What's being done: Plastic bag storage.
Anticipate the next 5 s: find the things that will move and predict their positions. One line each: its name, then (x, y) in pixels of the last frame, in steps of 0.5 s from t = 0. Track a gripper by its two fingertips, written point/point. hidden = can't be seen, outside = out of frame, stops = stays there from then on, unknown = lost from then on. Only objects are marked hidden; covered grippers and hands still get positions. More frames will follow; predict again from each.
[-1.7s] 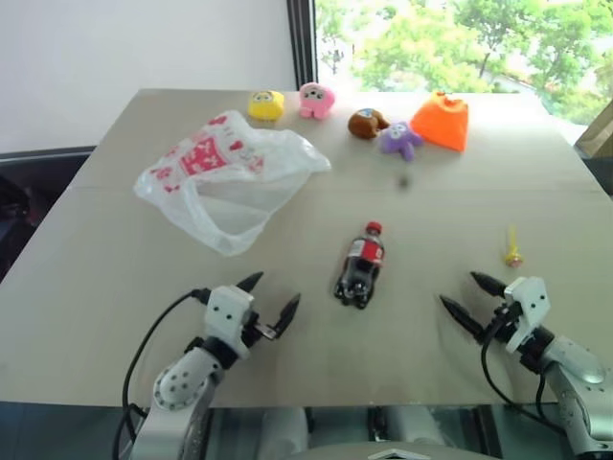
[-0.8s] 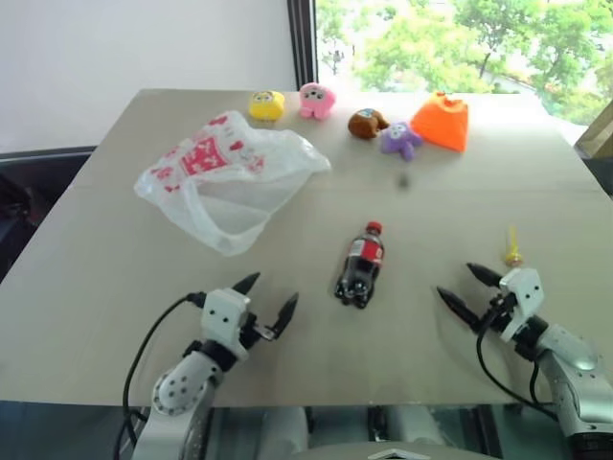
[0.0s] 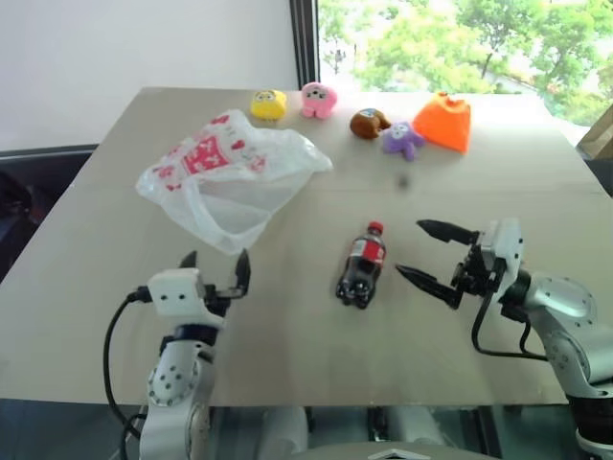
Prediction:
white plastic bag with red print: (228, 178) (228, 178) (228, 178) (226, 177) (238, 180) (245, 184) (249, 188) (252, 190) (256, 193) (263, 199) (270, 204)
small cola bottle: (361, 267) (361, 267) (361, 267) (361, 267) (327, 257) (323, 252) (327, 249) (323, 251) (315, 255) (321, 251) (328, 246)
left gripper: (195, 250)/(245, 248) (198, 239)/(242, 236) (200, 227)/(239, 223) (223, 221)/(228, 219) (257, 224)/(261, 222) (284, 232)/(288, 230) (304, 241)/(308, 239) (290, 243)/(293, 242) (274, 241)/(278, 240) (286, 243)/(290, 243) (298, 245)/(301, 246)
right gripper: (395, 265)/(417, 222) (381, 266)/(402, 220) (368, 267)/(388, 218) (369, 263)/(398, 237) (333, 261)/(352, 252) (319, 257)/(337, 248) (314, 253)/(335, 241) (310, 255)/(329, 240) (306, 261)/(323, 242) (313, 260)/(325, 237) (320, 258)/(327, 231)

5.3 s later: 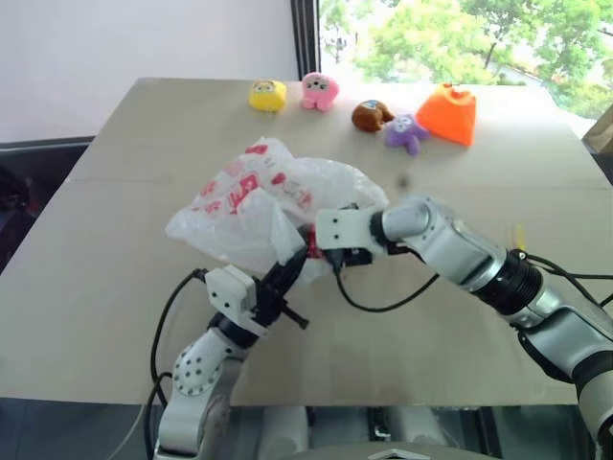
white plastic bag with red print: (275, 208) (299, 203) (335, 196) (362, 192) (383, 192) (395, 193) (391, 193) (391, 194) (393, 194) (397, 195) (402, 197)
small cola bottle: (331, 243) (340, 214) (355, 197) (365, 199) (361, 200) (361, 200) (361, 200) (361, 200) (361, 200) (361, 200) (369, 202)
lollipop with yellow stick: (520, 248) (520, 248) (520, 248) hidden (520, 248) (520, 248) (514, 247) (520, 214) (491, 169) (394, 191) (388, 190)
left gripper: (305, 246)/(308, 248) (318, 264)/(321, 266) (313, 245)/(316, 248) (316, 210)/(319, 212) (317, 209)/(321, 211) (322, 209)/(326, 211) (321, 209)/(324, 211) (322, 211)/(324, 213) (324, 212)/(327, 213) (327, 211)/(329, 213) (318, 212)/(322, 214)
right gripper: (324, 258)/(329, 228) (320, 228)/(334, 204) (339, 211)/(367, 191) (374, 224)/(406, 197) (506, 187)/(565, 185) (509, 245)/(556, 240) (499, 248)/(530, 243) (506, 214)/(527, 211) (476, 171)/(498, 165) (386, 199)/(402, 184) (390, 262)/(414, 226)

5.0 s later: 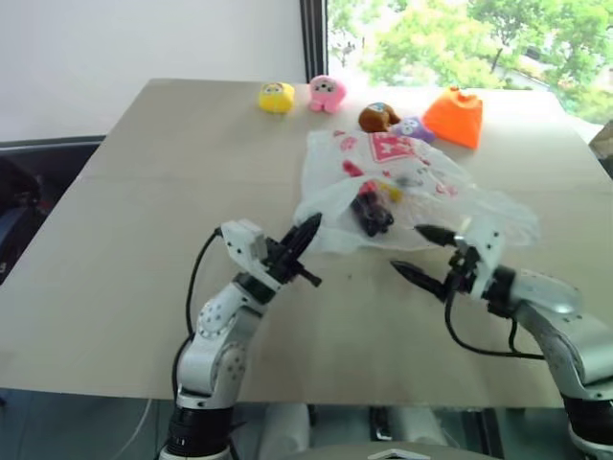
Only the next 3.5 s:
white plastic bag with red print: (402, 197) (402, 196) (397, 180) (375, 103) (363, 80) (358, 136) (353, 193) (351, 226)
small cola bottle: (369, 202) (370, 202) (372, 197) (379, 168) (370, 144) hidden hidden hidden
left gripper: (318, 212)/(322, 214) (321, 211)/(325, 213) (308, 179)/(312, 181) (254, 38)/(259, 41) (223, 21)/(229, 22) (225, 123)/(241, 134) (227, 226)/(253, 245) (229, 287)/(260, 312)
right gripper: (390, 262)/(414, 226) (489, 219)/(538, 201) (516, 191)/(525, 188) (500, 43)/(510, 37) (514, 22)/(523, 20) (499, 132)/(514, 120) (483, 242)/(505, 221) (474, 309)/(499, 281)

